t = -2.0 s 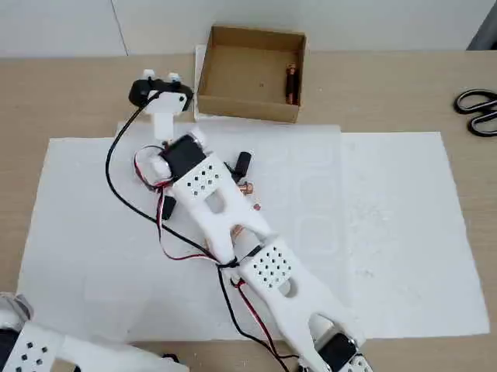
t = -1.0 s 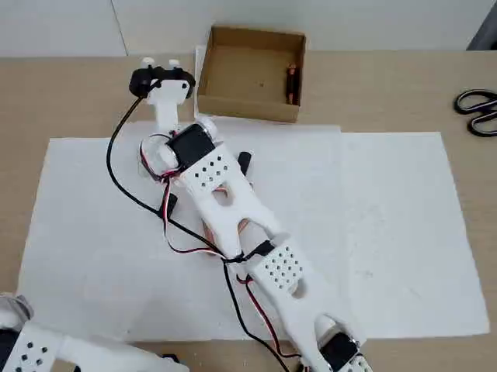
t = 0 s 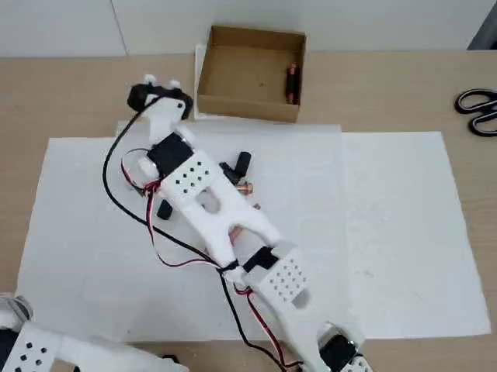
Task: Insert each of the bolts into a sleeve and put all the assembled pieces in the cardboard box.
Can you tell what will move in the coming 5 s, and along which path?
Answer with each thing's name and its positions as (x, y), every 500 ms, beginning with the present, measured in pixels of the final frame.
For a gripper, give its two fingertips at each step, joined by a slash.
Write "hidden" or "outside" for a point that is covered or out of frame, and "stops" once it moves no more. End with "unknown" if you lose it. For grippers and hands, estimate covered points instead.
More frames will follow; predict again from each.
black sleeve: (167, 207) (167, 207) (165, 207) (162, 207) (161, 207) (161, 208) (161, 208) hidden hidden hidden (320, 201)
left gripper: (19, 299)/(23, 296) (19, 299)/(23, 296) (19, 299)/(23, 296) (19, 299)/(23, 296) (19, 299)/(23, 296) (19, 299)/(23, 296) (19, 299)/(23, 296) (28, 294)/(34, 291) (43, 276)/(50, 272) (57, 243)/(64, 240) (99, 210)/(107, 207)
right gripper: (152, 188)/(179, 195) (148, 193)/(175, 201) (148, 196)/(173, 204) (151, 199)/(171, 206) (153, 201)/(169, 206) (153, 202)/(169, 207) (153, 203)/(170, 208) (164, 186)/(180, 191) (214, 141)/(230, 146) (268, 129)/(286, 131) (304, 181)/(322, 179)

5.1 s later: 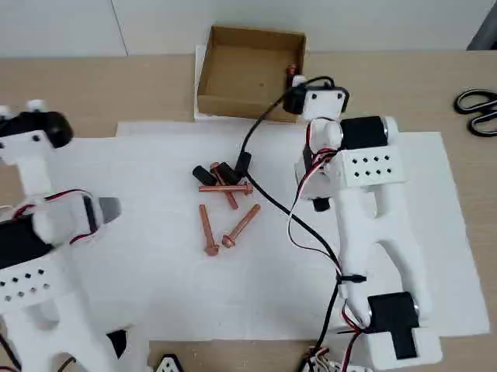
black sleeve: (320, 201) (297, 193) (295, 204) (297, 207) (300, 209) (301, 208) (320, 175) (342, 176) stops
left gripper: (112, 204)/(119, 201) (141, 205)/(148, 203) (141, 205)/(148, 203) (141, 205)/(148, 203) (141, 205)/(148, 203) (141, 205)/(148, 203) (144, 209)/(169, 209) (156, 219)/(198, 222) (189, 225)/(230, 222) (192, 233)/(229, 227) (195, 228)/(212, 226)
right gripper: (311, 195)/(328, 193) (289, 190)/(305, 188) (287, 202)/(304, 198) (289, 204)/(306, 201) (290, 207)/(308, 204) (292, 205)/(309, 202) (311, 172)/(328, 169) (334, 173)/(352, 172) stops

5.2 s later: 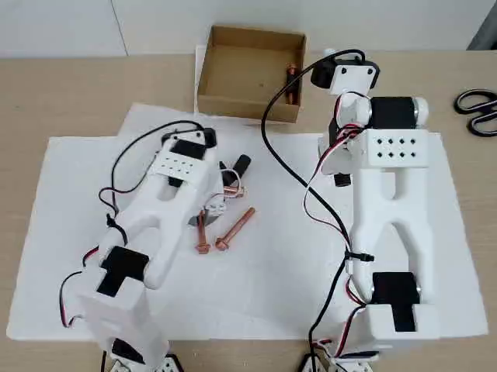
copper bolt: (202, 232) (196, 233) (185, 169) (179, 171) hidden hidden hidden (179, 171) stops
copper bolt: (235, 229) (238, 232) (238, 232) (238, 232) (238, 232) (238, 232) (238, 232) (238, 232) (240, 232) (237, 228) (223, 222)
left gripper: (196, 226)/(205, 226) (191, 226)/(200, 226) (152, 186)/(158, 191) (144, 179)/(150, 184) (193, 222)/(200, 228) (206, 227)/(216, 234) (220, 231)/(231, 240) (231, 235)/(243, 245) (234, 236)/(244, 244) (232, 233)/(242, 241) (218, 227)/(225, 235)

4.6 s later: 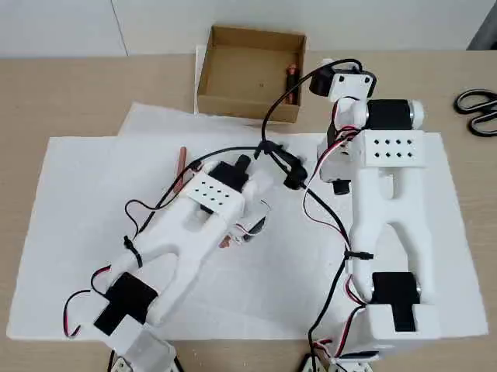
black sleeve: (341, 184) (344, 182) (350, 179) (342, 178) (339, 178) (339, 174) stops
copper bolt: (236, 227) (219, 222) (196, 219) (188, 227) (187, 229) (187, 229) (187, 229) (187, 230) (183, 230) stops
left gripper: (231, 232)/(241, 240) (213, 226)/(218, 234) (188, 218)/(188, 226) (179, 222)/(178, 230) (178, 187)/(177, 193) (172, 182)/(204, 177) (172, 237)/(201, 225) (174, 242)/(199, 227) (179, 237)/(191, 229) (179, 234)/(188, 234) (180, 228)/(191, 233)
right gripper: (332, 181)/(350, 179) (335, 179)/(354, 177) (341, 175)/(359, 175) (332, 175)/(351, 174) (330, 175)/(349, 174) stops

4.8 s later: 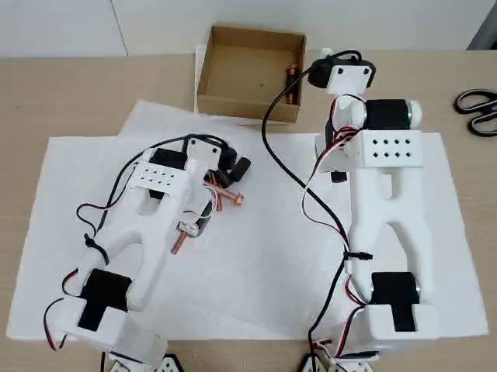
black sleeve: (339, 174) (339, 174) (339, 174) (339, 174) (339, 174) (339, 174) (339, 174) (340, 171) (336, 160) (329, 158) (332, 179)
copper bolt: (185, 232) (179, 232) (176, 233) (179, 234) (183, 237) (186, 243) (188, 243) (182, 225) (167, 197) (160, 181) (165, 178)
left gripper: (181, 230)/(191, 236) (179, 225)/(191, 230) (177, 222)/(191, 229) (177, 224)/(190, 230) (180, 228)/(190, 231) (182, 236)/(192, 238) (183, 238)/(193, 239) (178, 218)/(188, 219) (163, 186)/(172, 187) (156, 166)/(165, 167) (161, 160)/(171, 160)
right gripper: (329, 171)/(348, 170) (329, 171)/(348, 170) (329, 171)/(348, 170) (329, 171)/(348, 170) (329, 171)/(348, 170) (329, 171)/(348, 170) (329, 171)/(348, 170) (330, 169)/(349, 168) (325, 161)/(346, 158) (316, 159)/(340, 155) (319, 176)/(342, 171)

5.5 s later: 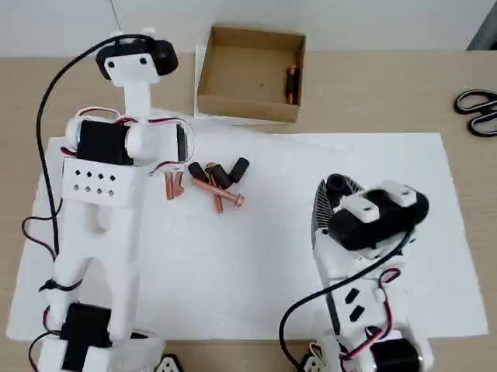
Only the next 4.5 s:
black sleeve: (336, 188) (315, 194) (293, 200) (289, 202) (289, 202) (289, 202) (287, 205) stops
copper bolt: (169, 175) (211, 167) (254, 158) (276, 152) (256, 147) (264, 154) (273, 158) (279, 161) (280, 165) (280, 167)
left gripper: (164, 157)/(174, 157) (206, 149)/(216, 149) (249, 141)/(259, 142) (271, 133)/(281, 134) (252, 133)/(265, 132) (260, 142)/(273, 141) (269, 145)/(282, 146) (275, 148)/(289, 150) (277, 152)/(290, 153) (276, 156)/(289, 157)
right gripper: (323, 181)/(346, 177) (302, 189)/(325, 186) (280, 197)/(303, 194) (276, 198)/(299, 195) (276, 198)/(299, 195) (276, 199)/(299, 196) (275, 203)/(297, 199) stops

